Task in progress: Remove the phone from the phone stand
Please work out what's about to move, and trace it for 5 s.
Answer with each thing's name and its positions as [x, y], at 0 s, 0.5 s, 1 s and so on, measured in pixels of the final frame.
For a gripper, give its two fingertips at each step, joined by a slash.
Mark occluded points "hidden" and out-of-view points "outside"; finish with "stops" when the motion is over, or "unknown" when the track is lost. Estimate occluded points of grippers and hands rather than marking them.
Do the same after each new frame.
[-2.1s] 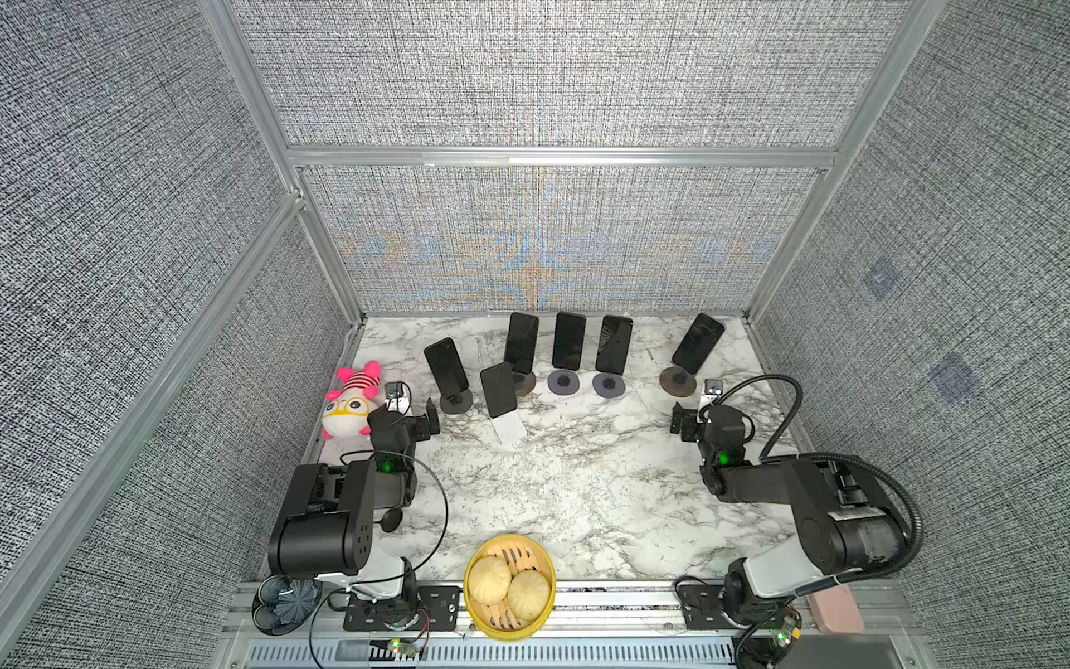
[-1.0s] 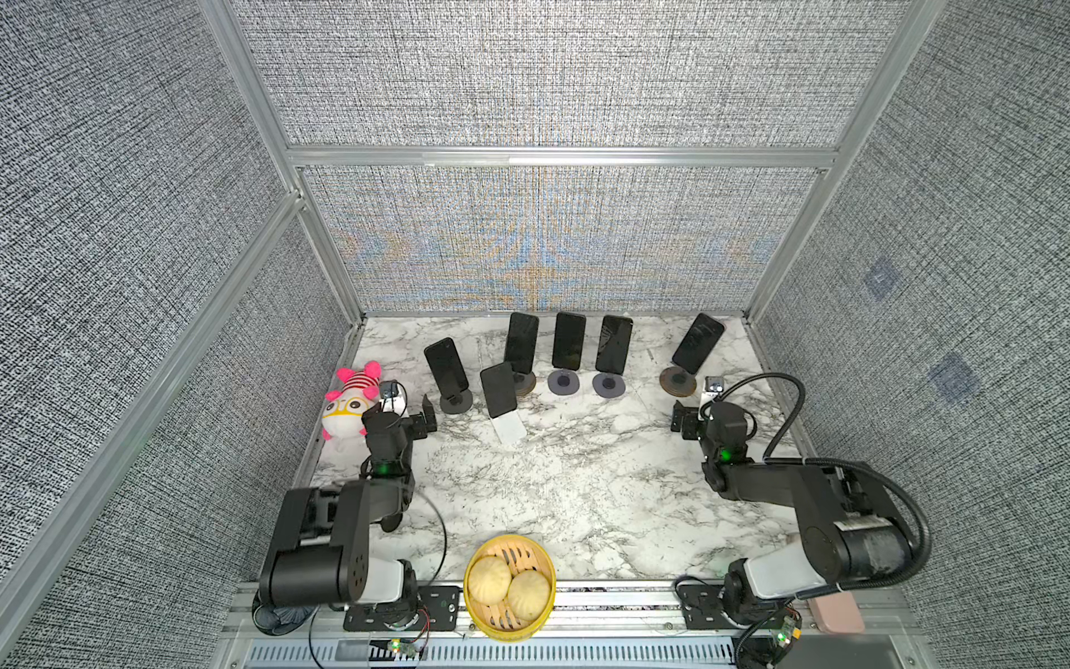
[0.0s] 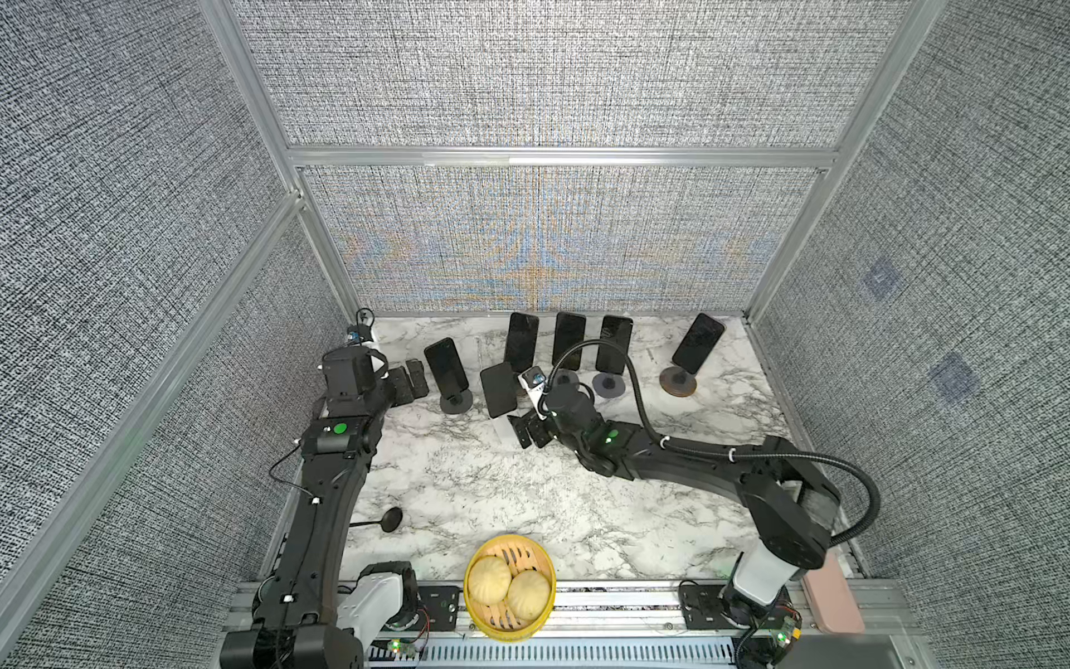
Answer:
black smartphone: [498, 390] [498, 390] [498, 390] [499, 390] [506, 389] [525, 385] [598, 412] [679, 448] [690, 456] [682, 449] [679, 447]
robot's right gripper: [510, 415]/[544, 392] [484, 396]/[519, 377] [479, 387]/[514, 371] [483, 387]/[512, 374] [484, 386]/[509, 375] [500, 378]/[527, 367] [600, 406]/[629, 398] [672, 443]/[703, 440] [670, 450]/[698, 449] [664, 442]/[690, 440] [661, 441]/[687, 441]

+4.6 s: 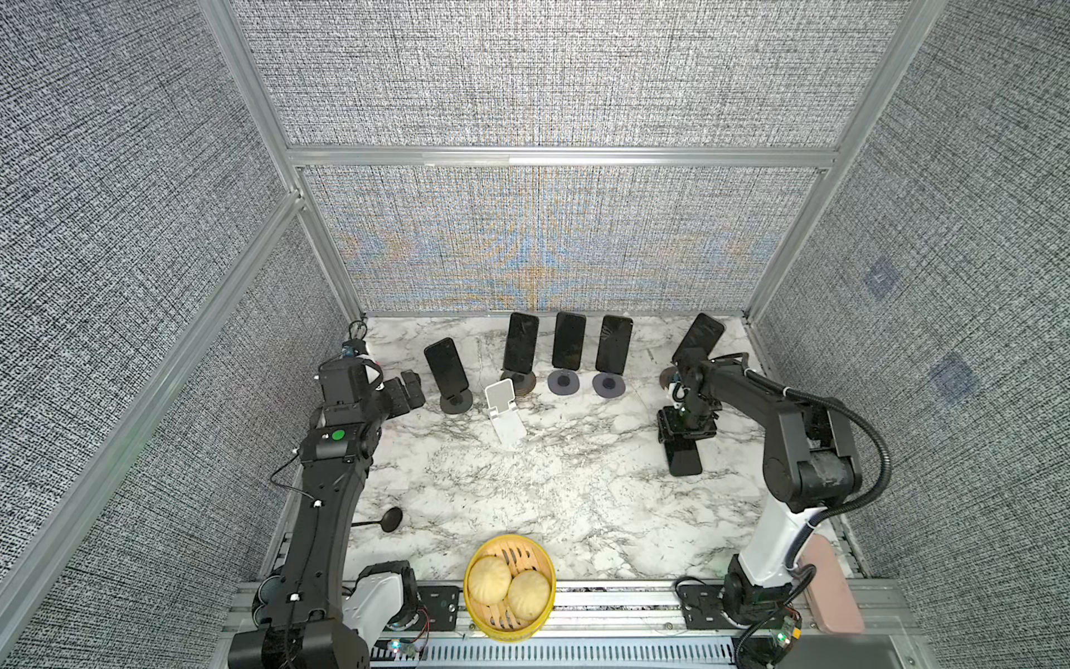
robot's left gripper: [374, 392]/[417, 378] [374, 392]/[418, 378] [374, 393]/[418, 379] [376, 393]/[421, 381] [409, 372]/[455, 362] [421, 349]/[463, 334] [416, 356]/[455, 342] stops

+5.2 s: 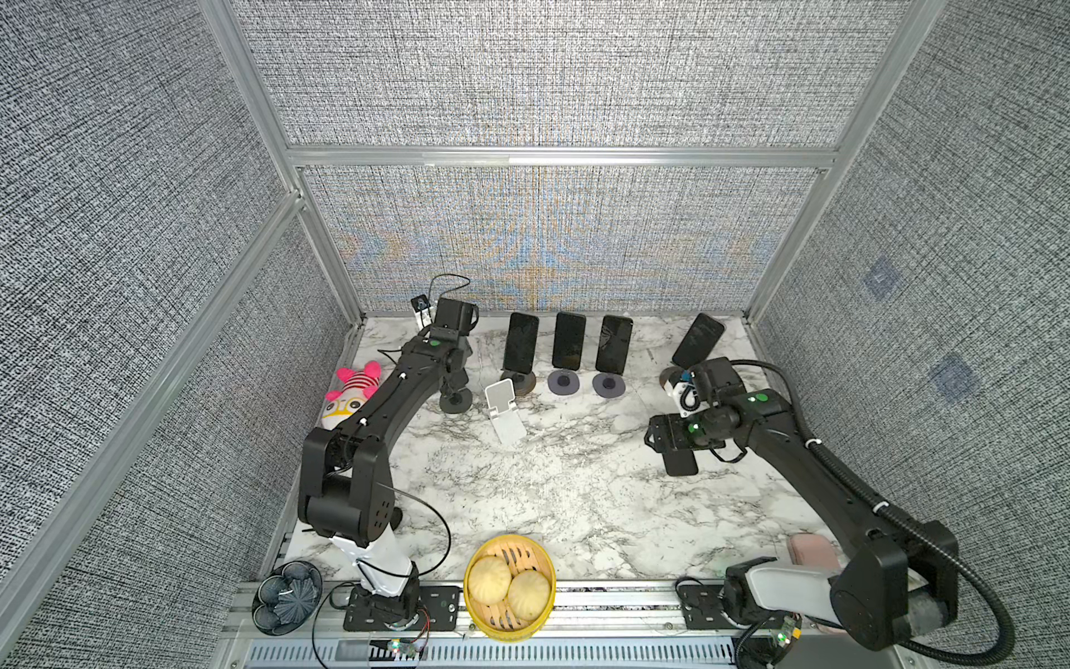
black smartphone: [446, 361] [458, 370] [498, 388] [520, 396] [523, 397] [526, 397] [590, 409] [648, 435] [657, 443] [652, 444] [646, 446]
robot's left gripper: [422, 353]/[450, 340] [431, 352]/[463, 342] [487, 375]/[514, 367] [507, 375]/[532, 367] [511, 374]/[535, 367] [506, 375]/[539, 365] [496, 366]/[533, 362] [486, 380]/[524, 383] [486, 389]/[524, 392] stops
robot's right gripper: [646, 441]/[685, 438] [575, 429]/[597, 414] [541, 407]/[549, 400] [534, 403]/[541, 398] [531, 399]/[531, 399] [533, 396]/[533, 396] [592, 411]/[593, 411] [667, 445]/[667, 445] [663, 447]/[663, 447] [658, 447]/[658, 447] [652, 448]/[654, 449]

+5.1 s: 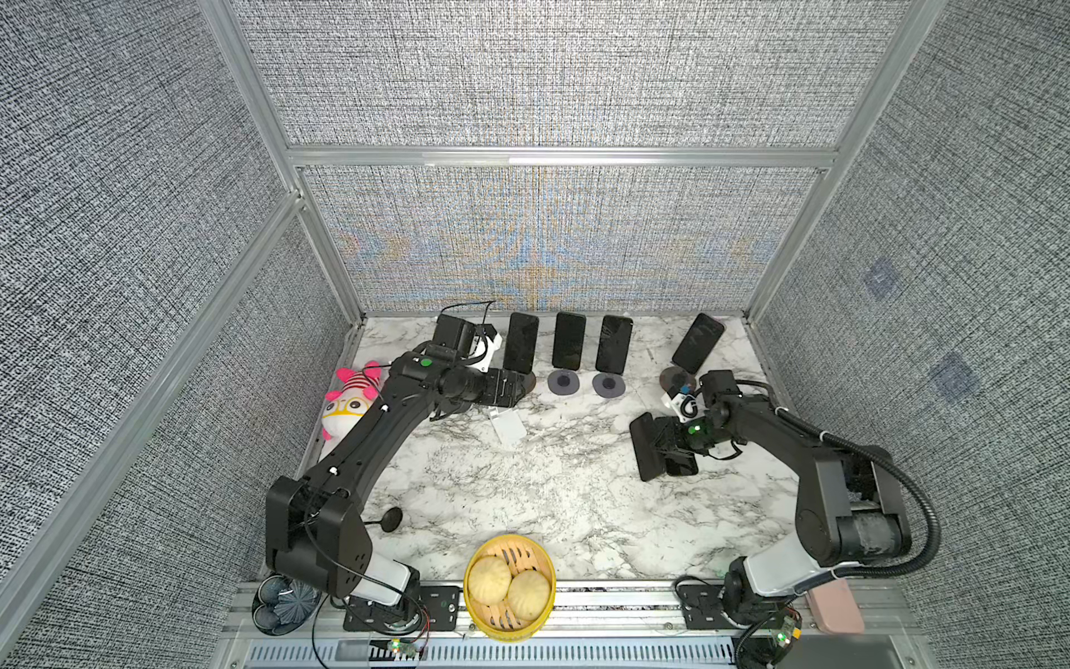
robot's right gripper: [652, 448]/[654, 449] [649, 449]/[656, 451] [650, 451]/[657, 453] [634, 453]/[643, 453] [613, 452]/[619, 452] [617, 451]/[621, 450] [620, 449]/[624, 448] [621, 449]/[626, 448] [628, 486]/[632, 485] [636, 496]/[640, 495] [647, 485]/[651, 485]

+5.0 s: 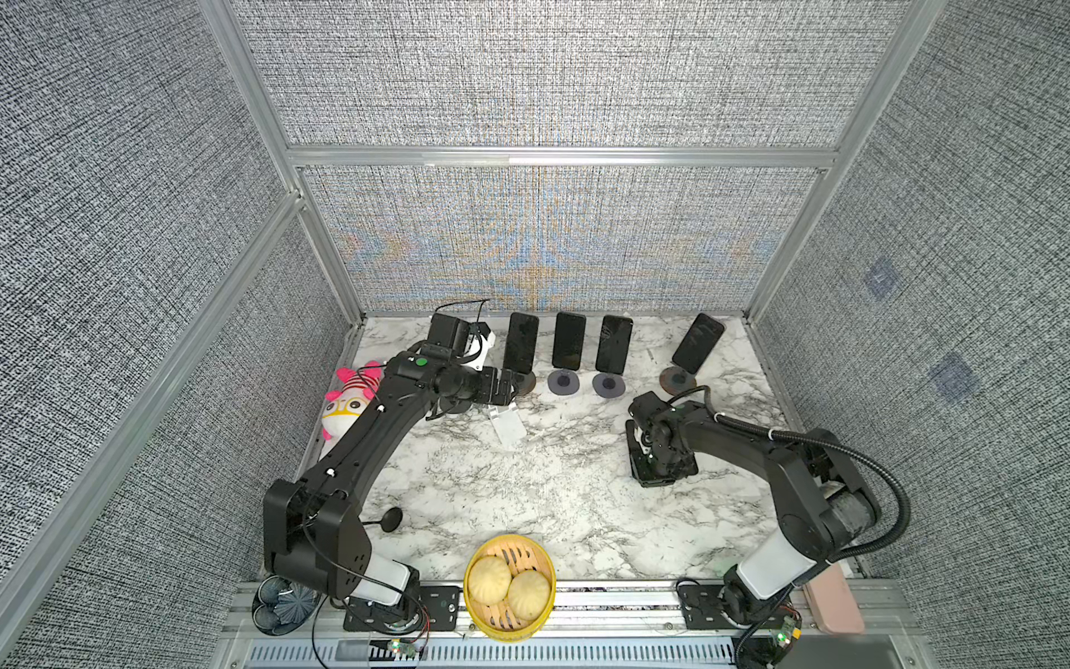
robot's left gripper: [478, 387]/[517, 390] [478, 387]/[517, 390] [467, 377]/[508, 380] [466, 367]/[509, 371] [477, 357]/[519, 362] [500, 330]/[538, 340] [500, 322]/[536, 331] [505, 327]/[540, 335] [510, 322]/[538, 328] [511, 323]/[537, 328] [509, 311]/[536, 316]
robot's right gripper: [648, 485]/[652, 484] [634, 467]/[638, 466] [616, 453]/[621, 453] [624, 453]/[628, 453] [624, 451]/[634, 451] [610, 443]/[646, 443] [617, 458]/[654, 456] [620, 462]/[657, 459] [621, 462]/[658, 460] [621, 462]/[658, 459] [618, 450]/[652, 447]

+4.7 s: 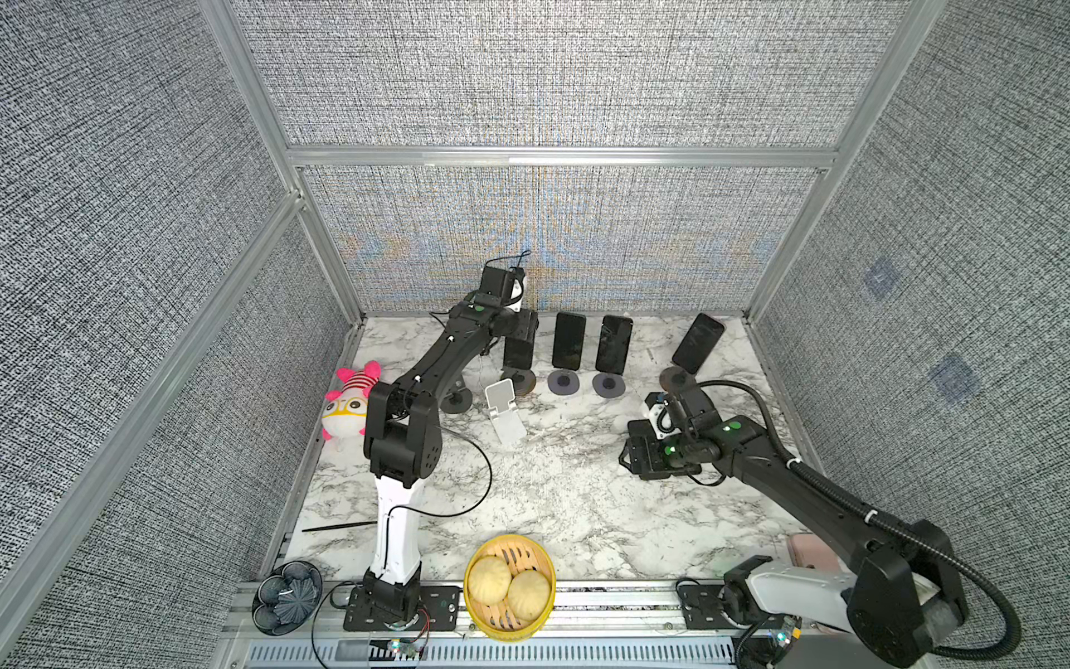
black smartphone: [520, 338] [532, 365] [552, 390] [574, 407] [575, 410] [583, 414] [618, 433] [625, 447] stops
robot's left gripper: [509, 318]/[536, 323] [512, 317]/[540, 320] [546, 376]/[570, 373] [562, 386]/[586, 381] [564, 388]/[587, 383] [560, 390]/[589, 384] [571, 417]/[603, 410] [600, 439]/[632, 432] [597, 447]/[628, 435] stops
robot's right gripper: [621, 461]/[658, 458] [611, 441]/[639, 436] [587, 422]/[599, 419] [582, 415]/[587, 414] [580, 414]/[586, 412] [585, 413]/[586, 413] [631, 440]/[631, 440] [634, 449]/[634, 449] stops

